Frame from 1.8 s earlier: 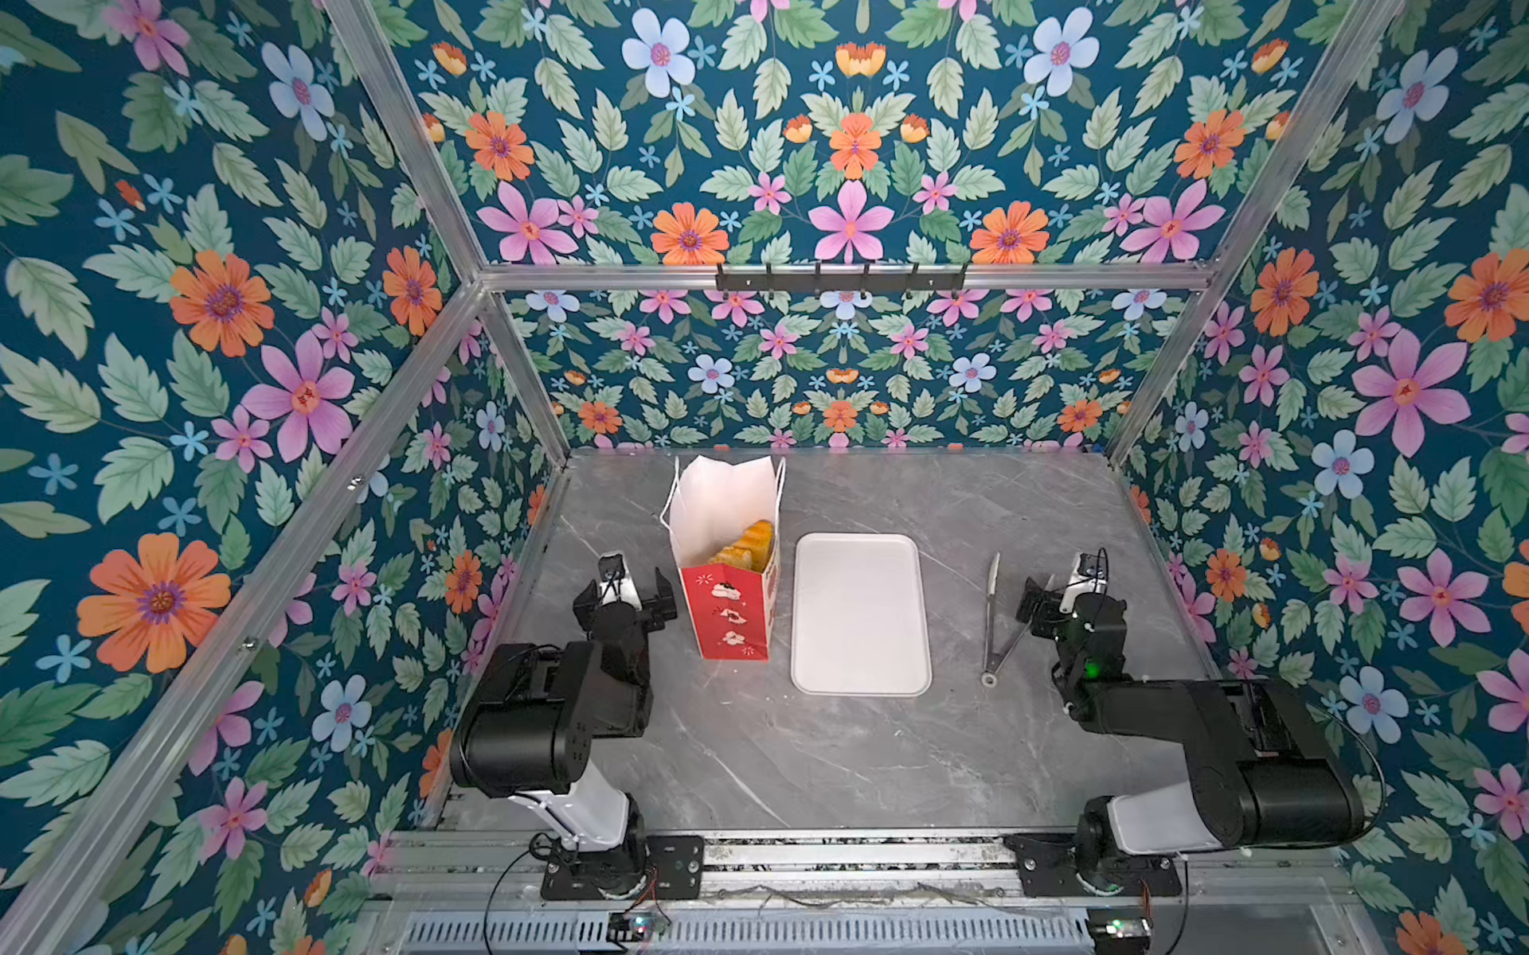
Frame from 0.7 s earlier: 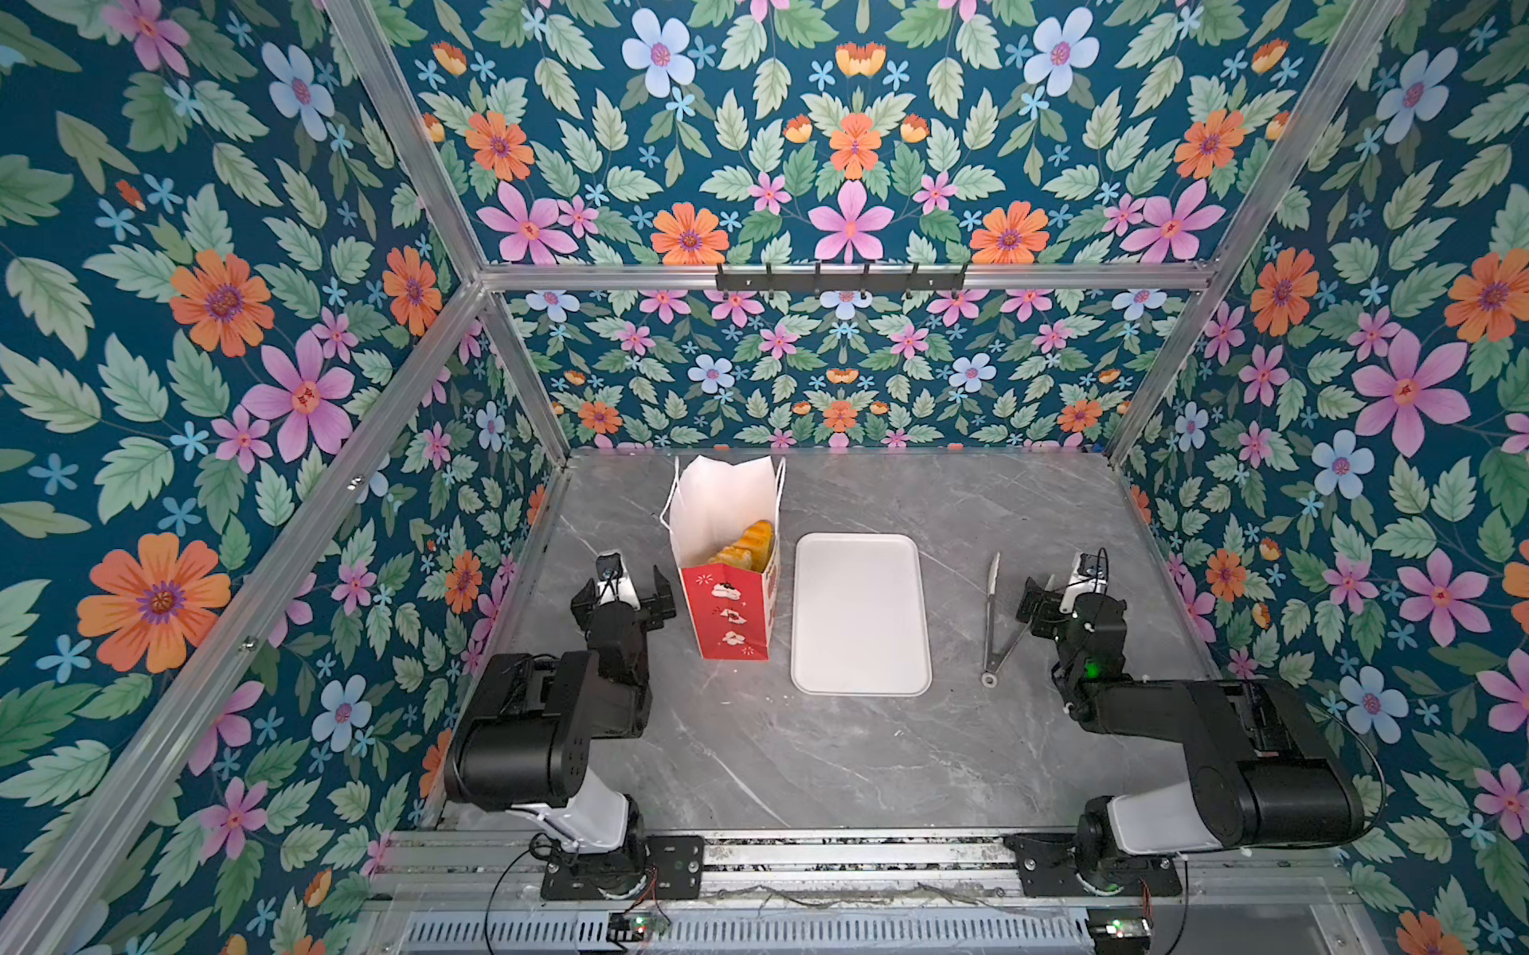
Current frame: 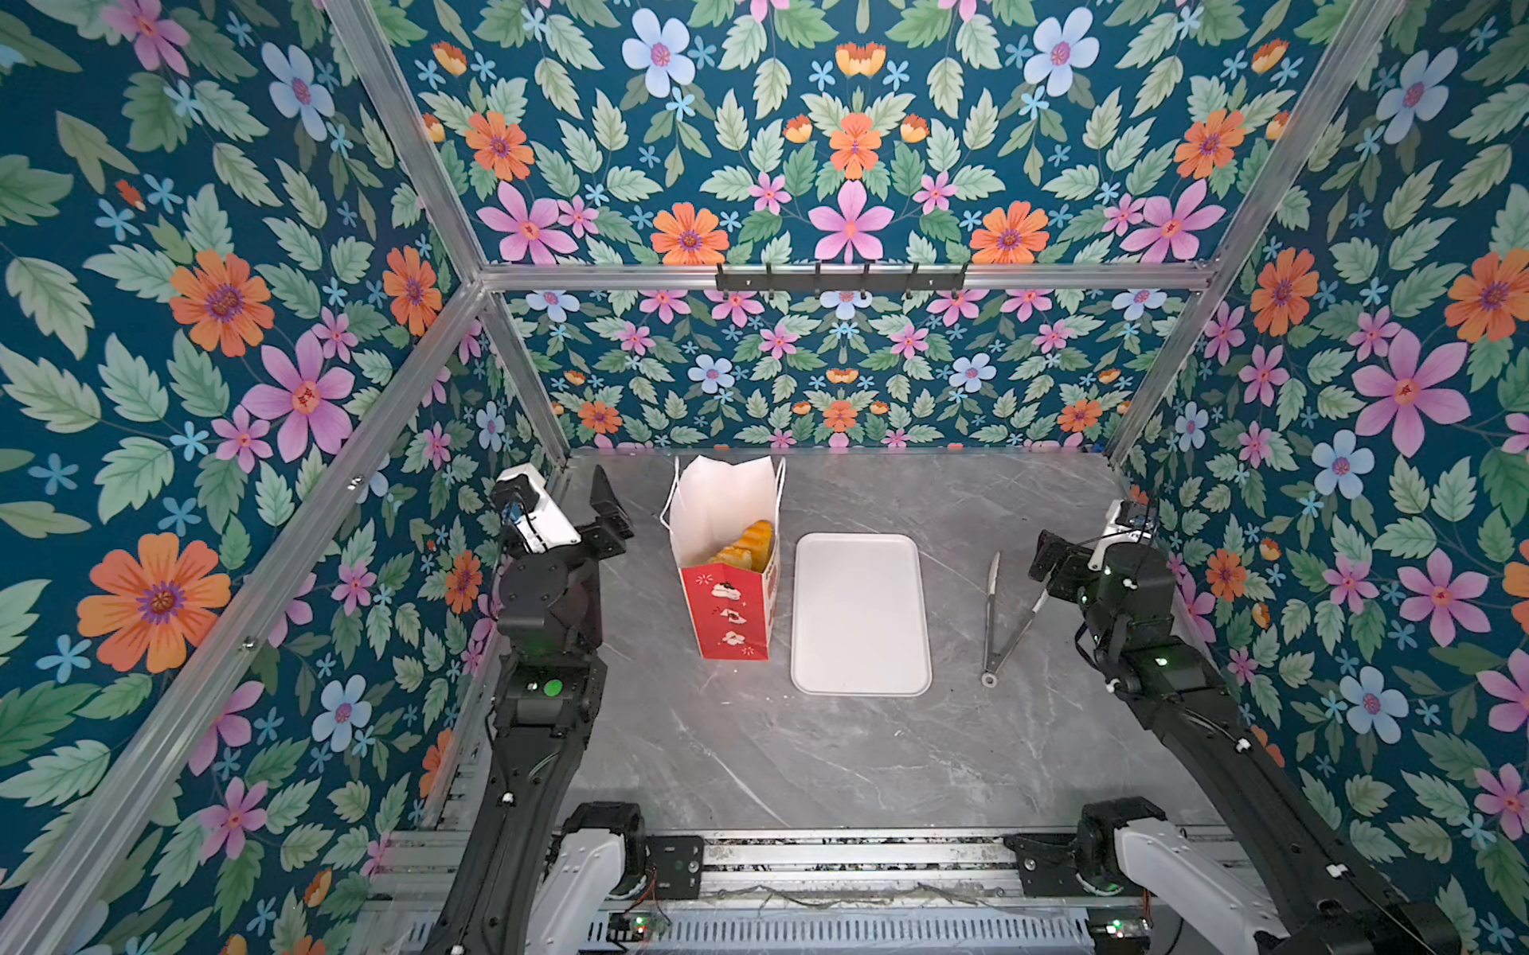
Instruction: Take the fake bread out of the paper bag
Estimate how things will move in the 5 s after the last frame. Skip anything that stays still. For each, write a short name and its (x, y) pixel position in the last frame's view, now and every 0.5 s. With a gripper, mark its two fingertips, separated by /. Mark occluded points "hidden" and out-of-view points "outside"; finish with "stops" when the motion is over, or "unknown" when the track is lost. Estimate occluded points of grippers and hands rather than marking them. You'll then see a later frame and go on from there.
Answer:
red and white paper bag: (726, 559) (726, 559) (726, 559) (726, 559) (726, 559) (722, 544) (705, 481) (711, 473) (745, 492) (747, 525) (748, 534)
golden croissant: (743, 549) (743, 549) (743, 549) (743, 549) (743, 549) (734, 539) (702, 472) hidden hidden hidden hidden
robot's left gripper: (538, 488)/(595, 471) (637, 540)/(686, 541) (639, 526)/(683, 523) (658, 510)/(686, 509) (672, 508)/(690, 508) (678, 502)/(678, 502) (663, 407)/(663, 407) (690, 418)/(690, 418) (739, 443)/(739, 443) (774, 490)/(774, 490) (792, 499)/(792, 499)
robot's right gripper: (1042, 536)/(1105, 555) (1006, 582)/(1063, 600) (999, 590)/(1053, 611) (994, 596)/(1047, 617) (991, 599)/(1043, 620) (988, 603)/(1040, 624) (998, 595)/(1052, 616) (1008, 609)/(1065, 631) (1006, 621)/(1060, 647) (990, 623)/(1041, 652) (974, 627)/(1022, 649)

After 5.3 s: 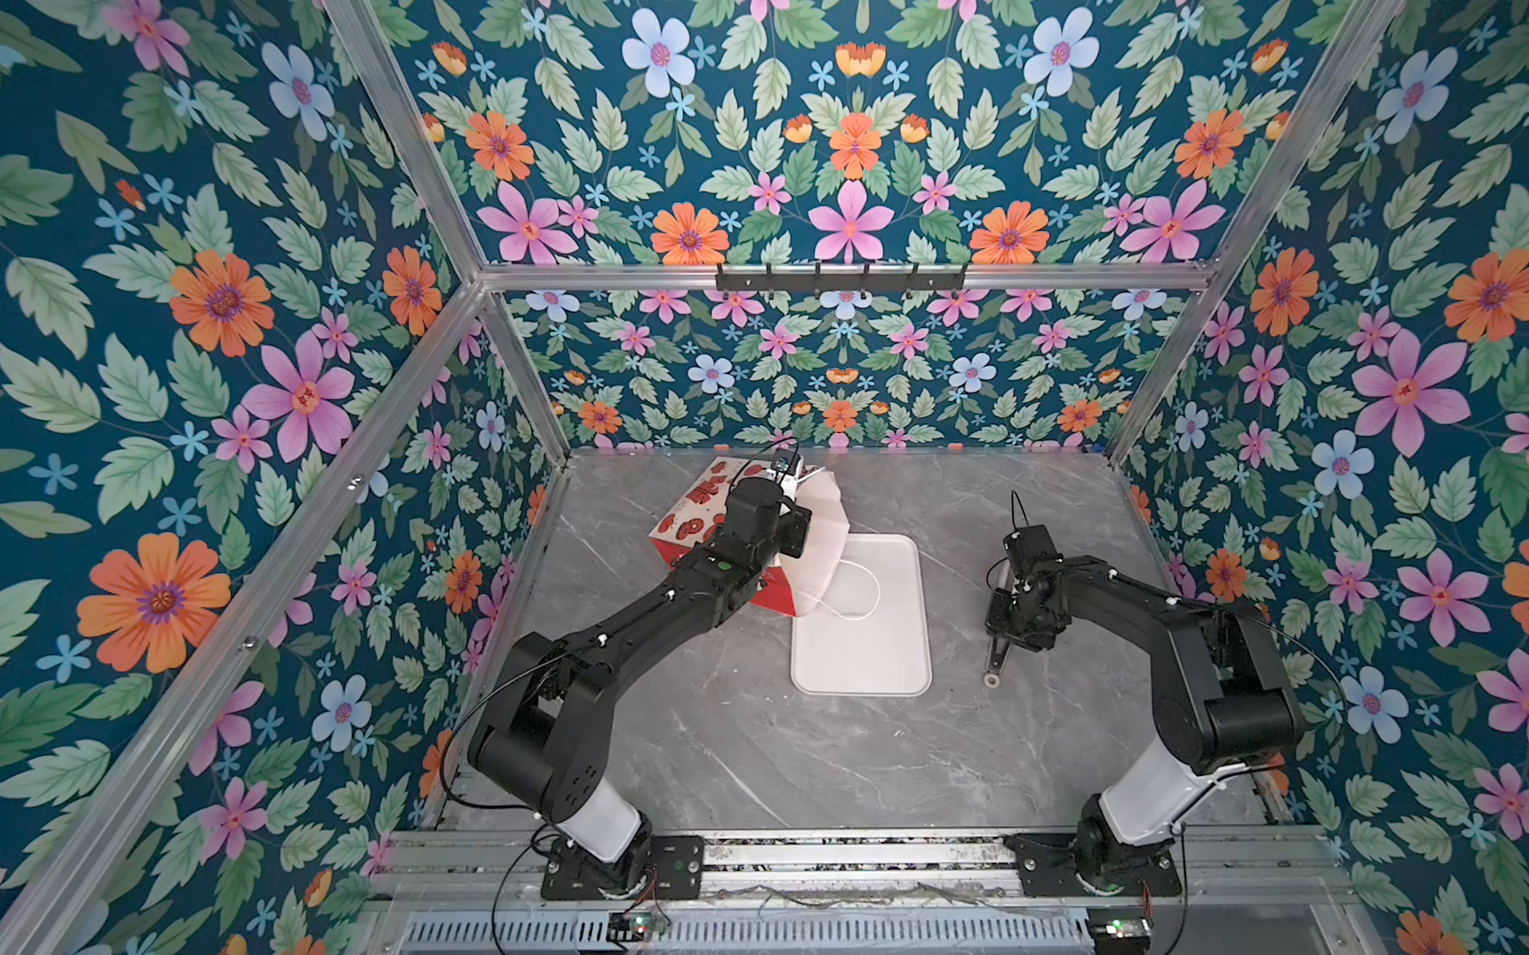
metal tongs: (1003, 621) (998, 622) (994, 623) (994, 623) (990, 623) (950, 632) (896, 652) (872, 657) (854, 653) (846, 641) (833, 625)
robot's left gripper: (791, 501)/(791, 501) (789, 500)/(789, 500) (786, 528)/(786, 528) (785, 540)/(785, 540) (787, 541)/(787, 541) (787, 541)/(787, 541) (783, 547)/(783, 547) stops
robot's right gripper: (990, 635)/(1012, 643) (985, 639)/(995, 639) (966, 647)/(1007, 648) (957, 636)/(1008, 650) (982, 644)/(994, 647) (938, 647)/(947, 646) (899, 690)/(906, 685) (874, 684)/(882, 677) (859, 675)/(870, 666) (848, 663)/(860, 655) (830, 639)/(847, 636)

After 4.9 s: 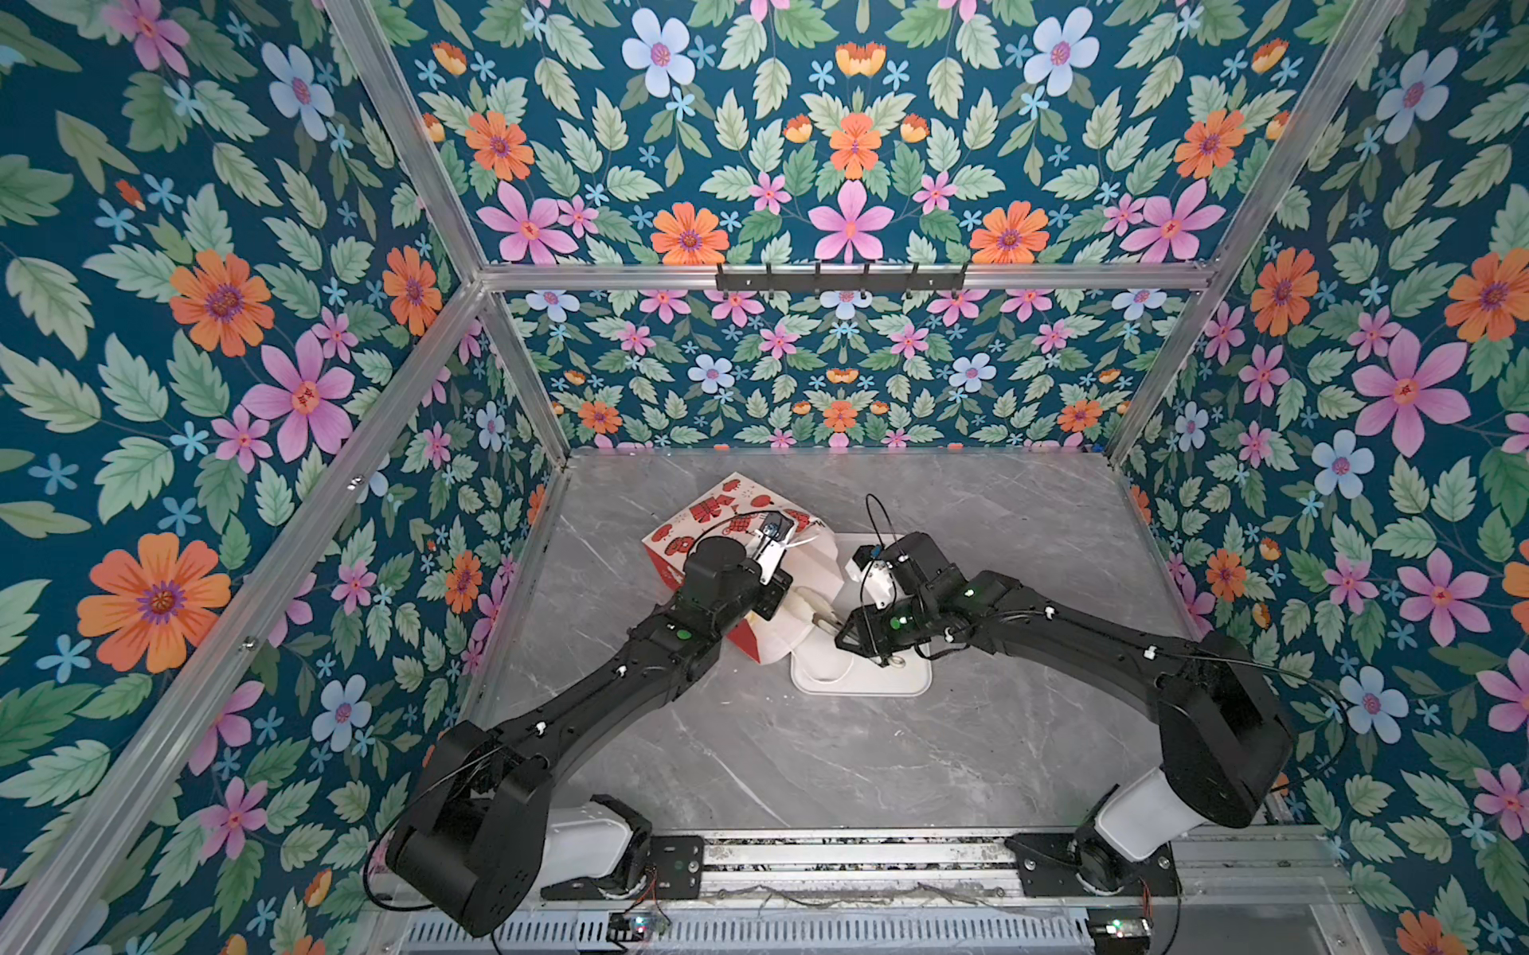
metal tongs: (836, 626) (822, 623) (815, 621) (805, 618) (826, 622) (860, 628) (887, 609) (915, 590) (912, 588) (911, 600) (918, 613)
small twisted yellow bread: hidden hidden hidden hidden (779, 599) (798, 597) (848, 567) (897, 538) (901, 535) (891, 546) (887, 558)
robot's right gripper: (837, 643)/(854, 640) (813, 632)/(829, 633) (810, 638)/(827, 641) (799, 629)/(815, 633) (814, 629)/(824, 632) (861, 639)/(872, 640) (951, 627)/(966, 625) (949, 596)/(961, 586) (927, 589)/(936, 579) (914, 616)/(931, 602) (906, 640)/(926, 627)

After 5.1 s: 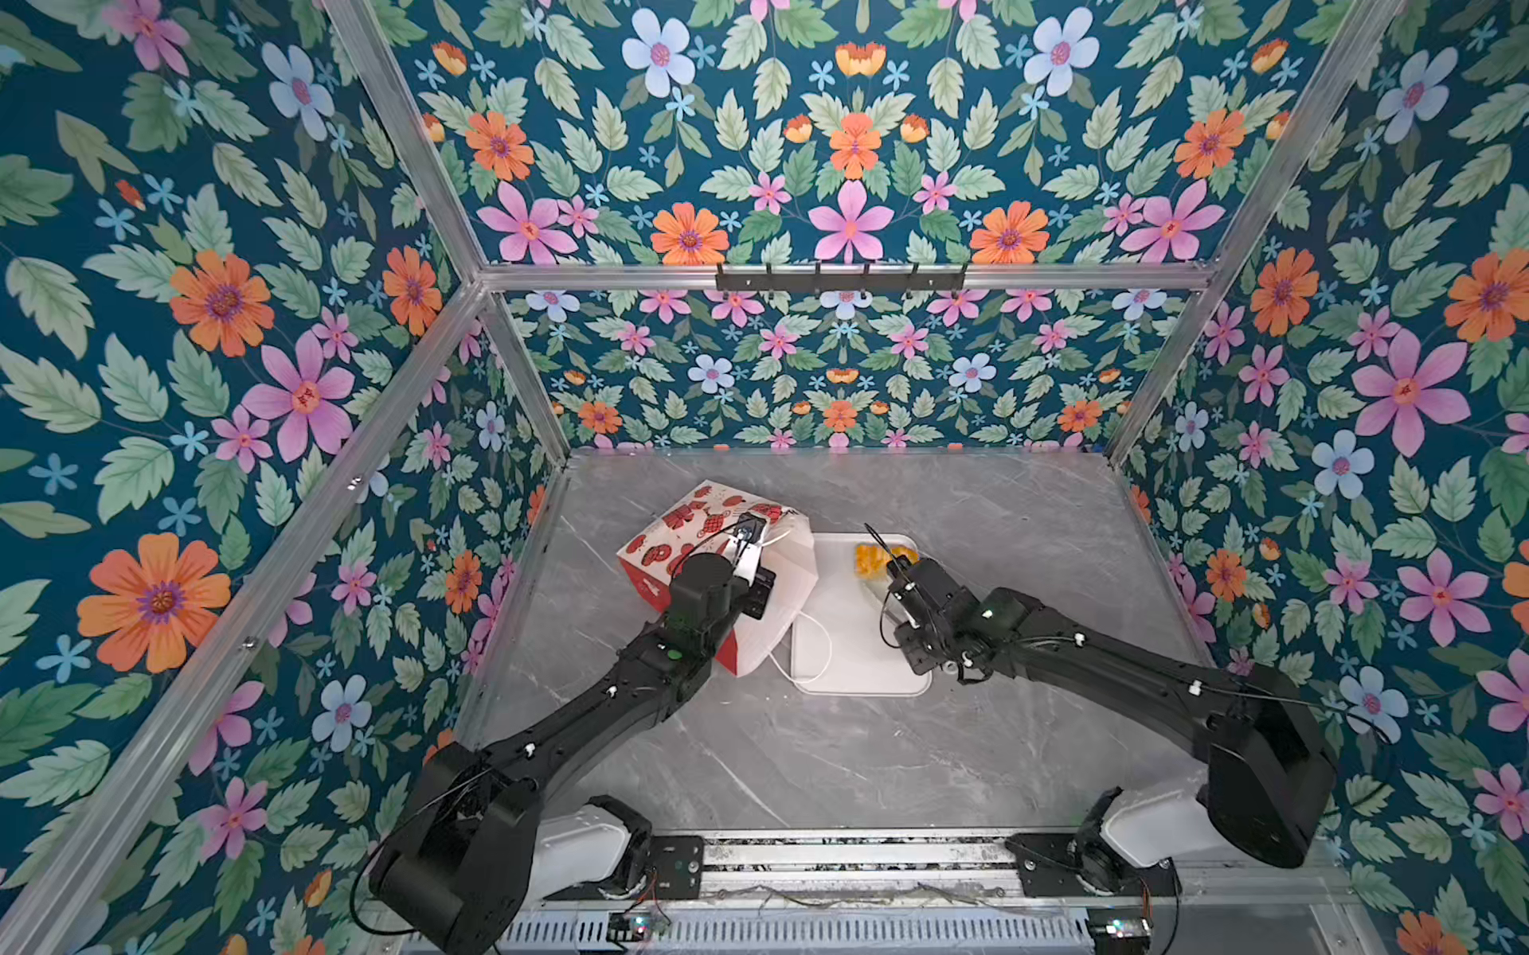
metal tongs: (920, 616) (877, 635) (841, 624) (815, 610) (796, 598) (793, 596) (802, 602) (812, 604) (805, 598) (793, 593) (785, 587)
robot's right gripper: (908, 642)/(929, 630) (875, 654)/(895, 640) (842, 639)/(858, 619) (827, 624)/(839, 602) (825, 614)/(835, 589) (832, 610)/(842, 586) (841, 617)/(849, 594) (844, 623)/(852, 601) (831, 609)/(836, 587) (822, 606)/(823, 583) (823, 606)/(822, 584)

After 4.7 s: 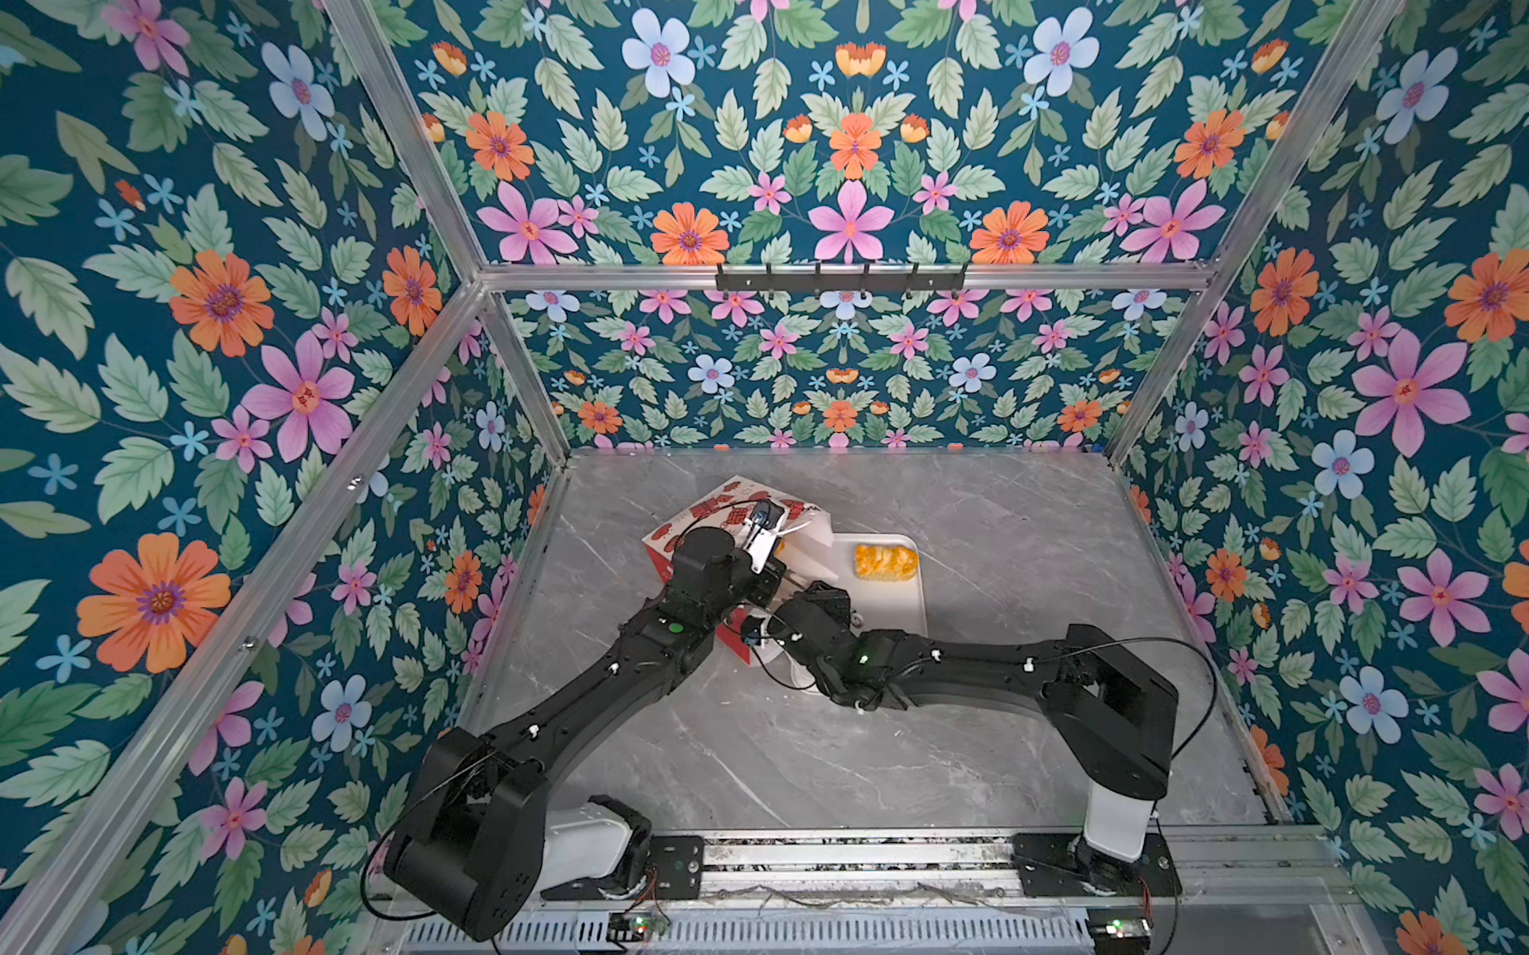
red and white paper bag: (736, 566) (736, 564) (734, 562) (733, 561) (739, 560) (745, 555) (742, 551) (733, 548) (716, 548) (690, 552) (685, 552)
metal tongs: (788, 590) (783, 586) (781, 582) (781, 580) (791, 583) (819, 593) (848, 603) (886, 614) (919, 629) (922, 647) (912, 654)
golden croissant: hidden hidden hidden hidden hidden (779, 552) (794, 556) (826, 562) (859, 573) (871, 600) (874, 611)
flat oval orange bread: hidden hidden hidden hidden hidden (764, 602) (770, 600) (768, 597) (753, 594) (730, 595) (725, 598)
robot's left gripper: (777, 540)/(777, 540) (778, 544)/(778, 544) (779, 546)/(779, 546) (774, 542)/(774, 542) (781, 543)/(781, 543) (783, 539)/(783, 539) (781, 538)/(781, 538) (776, 537)/(776, 537) (758, 533)/(758, 533) (727, 531)/(727, 531) (724, 532)/(724, 532)
robot's right gripper: (820, 607)/(820, 583) (824, 598)/(824, 576) (826, 584)/(827, 563) (822, 578)/(824, 559) (838, 581)/(840, 568) (863, 600)/(865, 587) (892, 621)/(897, 607) (921, 628)/(928, 615) (953, 655)/(961, 642) (951, 675)/(959, 662) (944, 693)/(958, 671)

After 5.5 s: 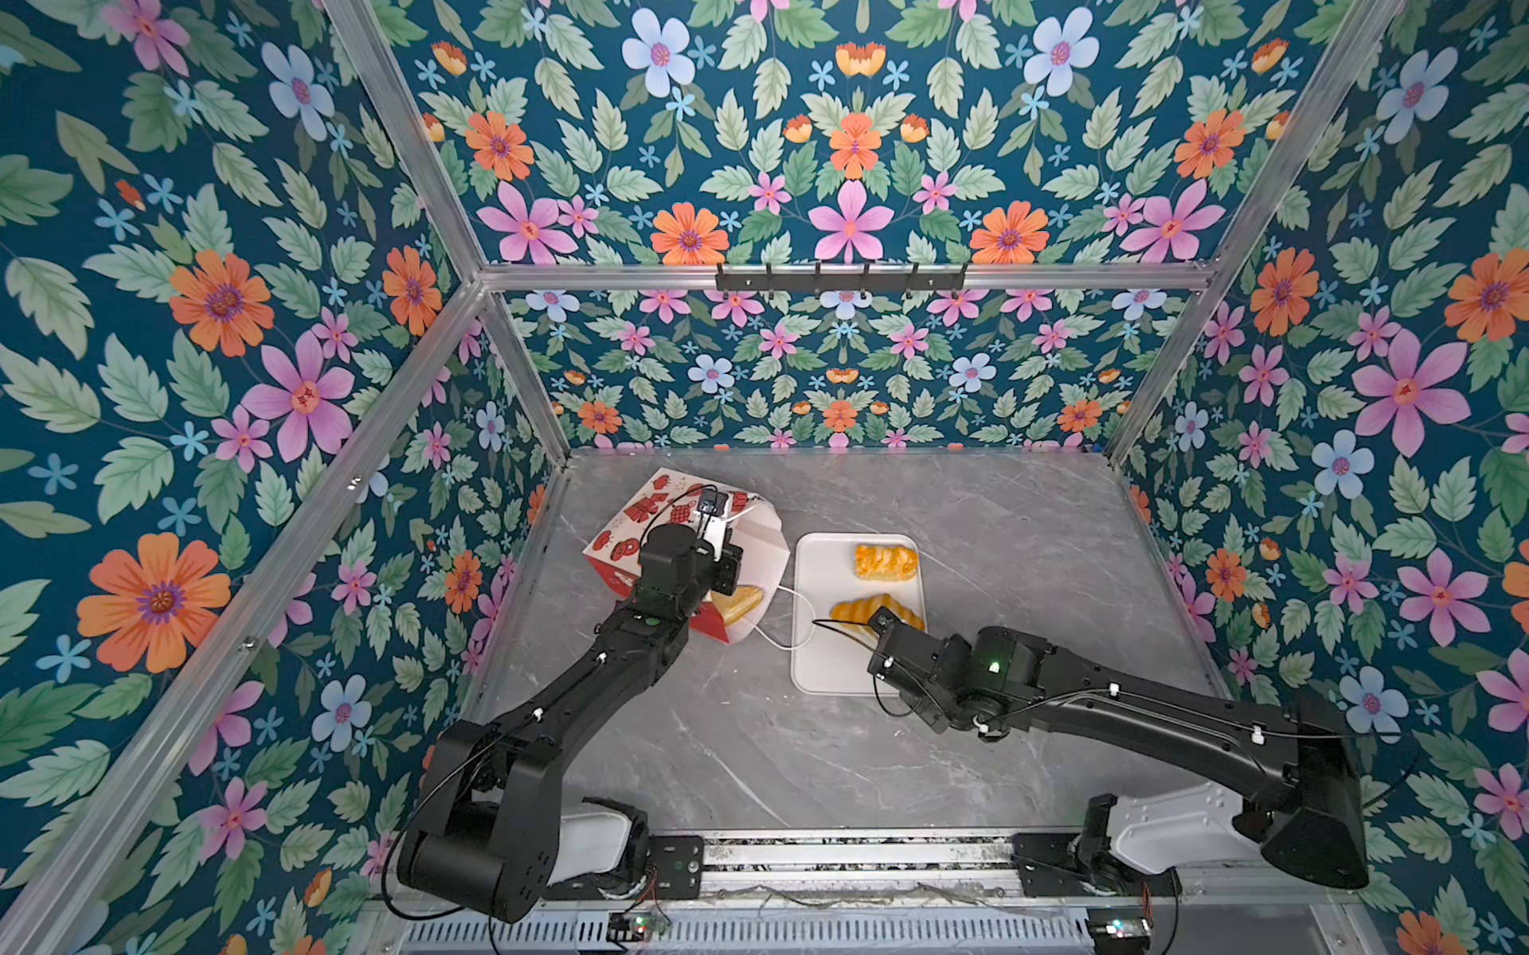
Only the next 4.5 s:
metal tongs: (896, 657) (833, 633) (806, 623) (802, 623) (789, 623) (781, 623) (777, 621) (814, 624) (869, 636) (891, 621)
flat oval orange bread: (726, 599) (730, 599) (731, 599) (731, 599) (731, 599) (732, 599) (736, 599) (755, 604) (795, 604) (820, 572)
robot's right gripper: (925, 684)/(943, 664) (852, 659)/(862, 637) (826, 648)/(833, 623) (834, 646)/(840, 621) (828, 646)/(832, 622) (820, 642)/(823, 619) (815, 634)/(816, 619) (841, 638)/(845, 622) (883, 658)/(892, 646) (900, 638)/(911, 635)

